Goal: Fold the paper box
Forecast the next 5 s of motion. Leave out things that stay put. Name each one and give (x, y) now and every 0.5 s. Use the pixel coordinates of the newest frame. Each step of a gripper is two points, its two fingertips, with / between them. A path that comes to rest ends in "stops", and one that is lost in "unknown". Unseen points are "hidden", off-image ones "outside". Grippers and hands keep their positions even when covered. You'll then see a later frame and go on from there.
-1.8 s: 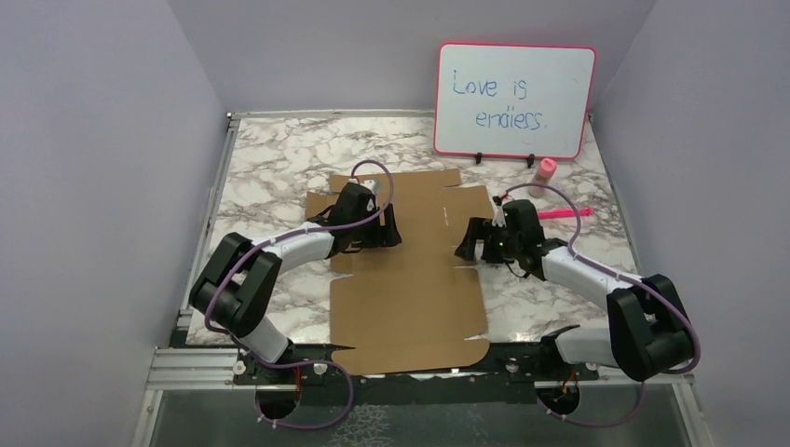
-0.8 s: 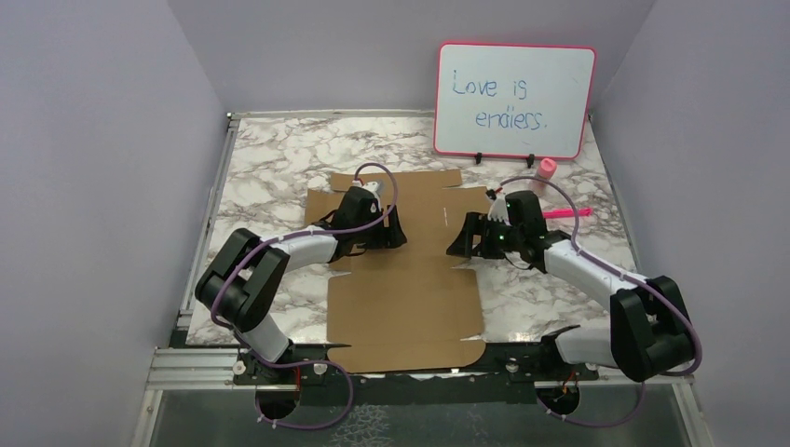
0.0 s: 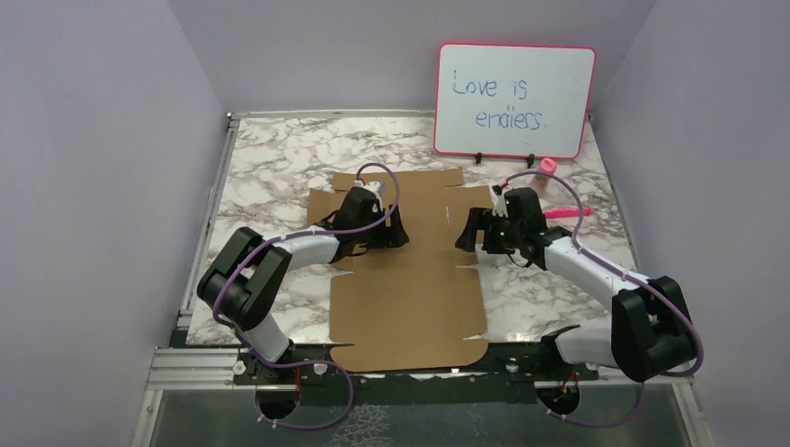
robot's left gripper: (386, 239)/(409, 239) (387, 239)/(410, 239) (387, 238)/(410, 237) (388, 238)/(410, 237) (385, 238)/(408, 238) (382, 215)/(405, 213) stops
robot's right gripper: (457, 244)/(484, 245) (452, 252)/(475, 254) (444, 250)/(462, 251) (429, 254)/(444, 255) (440, 227)/(463, 226) (480, 209)/(502, 217) (481, 223)/(492, 227) (476, 216)/(478, 216) (461, 208)/(464, 207) (441, 212)/(449, 210) (424, 218)/(435, 214)

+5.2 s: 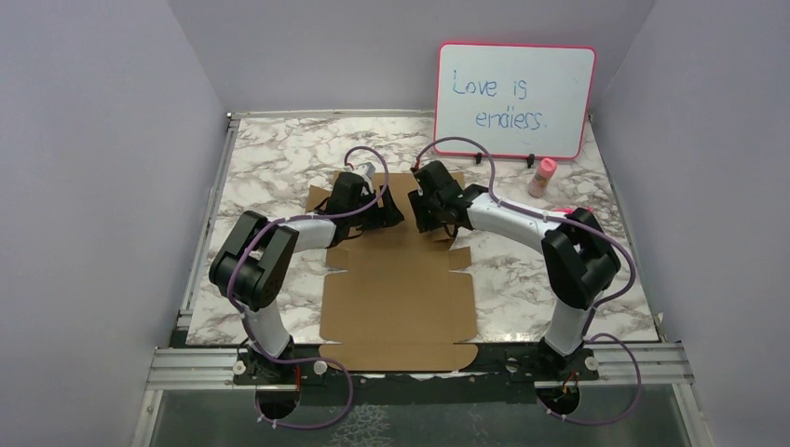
robot's left gripper: (382, 220)/(403, 217) (382, 220)/(403, 217) (382, 220)/(403, 217) (382, 220)/(404, 217) (383, 219)/(404, 216) (382, 219)/(403, 216) (349, 190)/(372, 182) (314, 171)/(333, 162) (327, 176)/(338, 170) (336, 179)/(337, 178) (343, 164)/(344, 164)
robot's right gripper: (418, 225)/(431, 221) (419, 215)/(437, 209) (452, 177)/(470, 178) (448, 180)/(464, 183) (438, 178)/(449, 180) (432, 179)/(448, 178) (431, 159)/(451, 153) (430, 173)/(449, 165) (429, 173)/(448, 164) (428, 166)/(446, 156) (426, 165)/(438, 146)

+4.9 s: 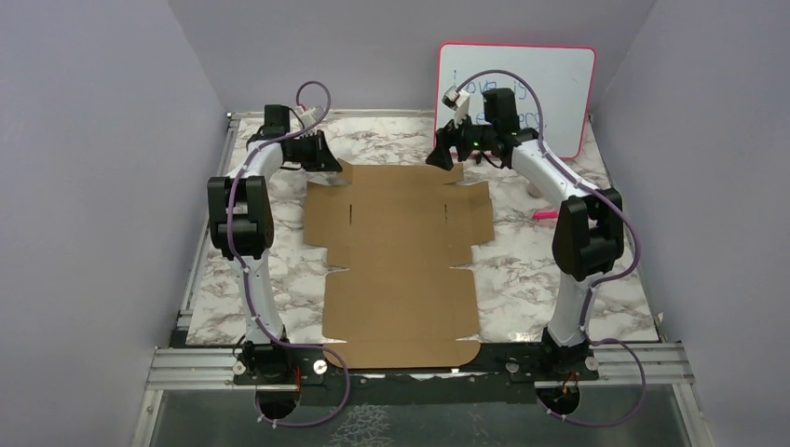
brown cardboard box: (400, 263) (405, 260) (409, 257) (412, 256) (411, 266) (408, 277) (408, 266) (409, 248) (406, 242) (403, 251) (404, 235)
robot's left gripper: (341, 167)/(341, 167) (358, 162)/(359, 162) (362, 157)/(362, 158) (362, 157)/(363, 157) (354, 146)/(360, 148) (320, 163)/(339, 162) (299, 191)/(326, 187) (283, 171)/(311, 164) (282, 167)/(310, 160) (285, 178)/(312, 171) (284, 177)/(311, 171)
robot's right gripper: (425, 161)/(440, 145) (427, 169)/(435, 147) (429, 173)/(433, 160) (430, 168)/(431, 163) (427, 182)/(427, 182) (424, 189)/(424, 189) (423, 190)/(423, 189) (425, 159)/(425, 158) (417, 166)/(417, 165) (415, 186)/(415, 185) (412, 163)/(412, 163)

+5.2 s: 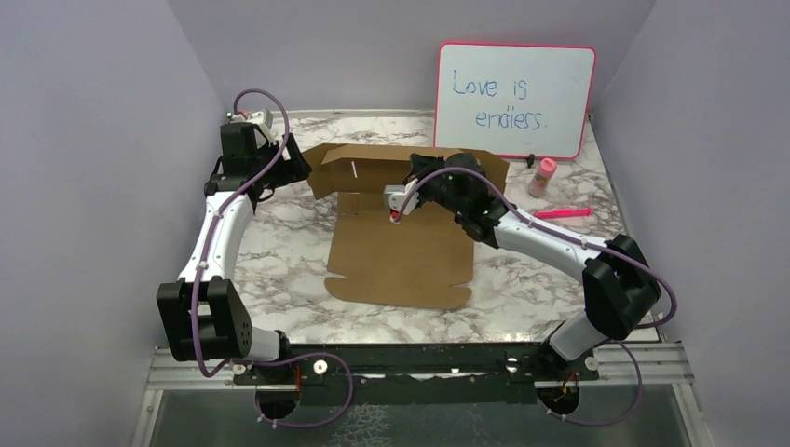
robot's left gripper: (282, 174)/(309, 167) (291, 171)/(315, 164) (319, 163)/(336, 158) (339, 169)/(349, 165) (342, 170)/(352, 165) (339, 185)/(351, 179) (330, 195)/(345, 187) (334, 204)/(348, 195) (347, 200)/(360, 194) (360, 197)/(374, 194) (330, 189)/(344, 183)
robot's right gripper: (410, 157)/(410, 157) (416, 175)/(416, 175) stops

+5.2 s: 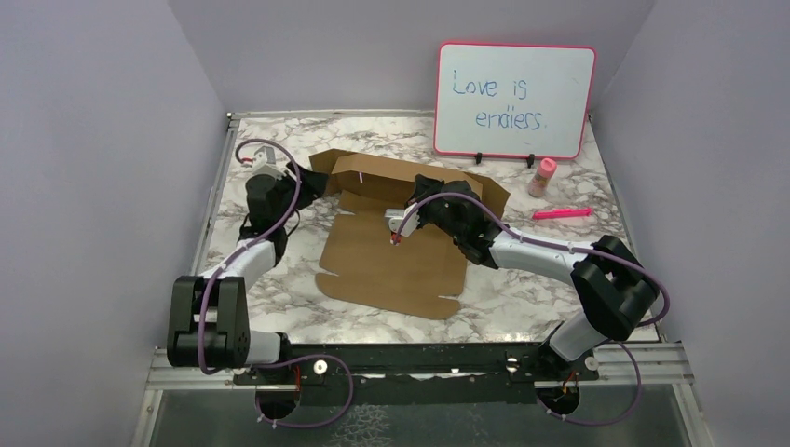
brown cardboard box: (401, 228) (401, 228) (401, 228) (401, 228) (400, 228) (400, 228) (400, 228) (401, 230) (406, 233) (415, 234) (421, 235)
robot's left gripper: (313, 181)/(327, 173) (283, 158)/(307, 152) (299, 140)/(317, 148) (314, 157)/(319, 160) (316, 153)/(317, 153) (298, 142)/(312, 149) (316, 157)/(320, 159) (329, 162)/(330, 162) (330, 169)/(331, 170) (330, 186)/(331, 186) (341, 190)/(344, 190)

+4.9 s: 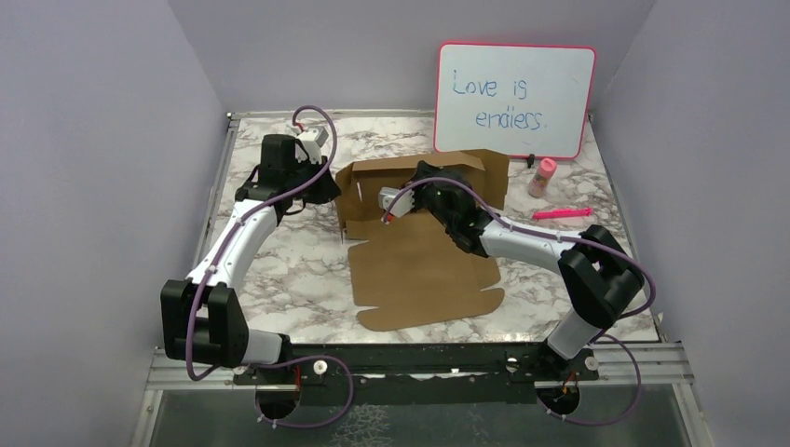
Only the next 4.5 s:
robot's left gripper: (340, 190)/(342, 191) (342, 195)/(347, 194) (354, 199)/(359, 198) (356, 213)/(368, 212) (328, 200)/(357, 200) (298, 201)/(331, 200) (313, 210)/(343, 212) (323, 207)/(351, 211) (335, 205)/(362, 209) (328, 205)/(353, 206)
robot's right gripper: (417, 164)/(417, 164) (416, 169)/(416, 169) (418, 174)/(418, 174) (416, 181)/(416, 181) stops

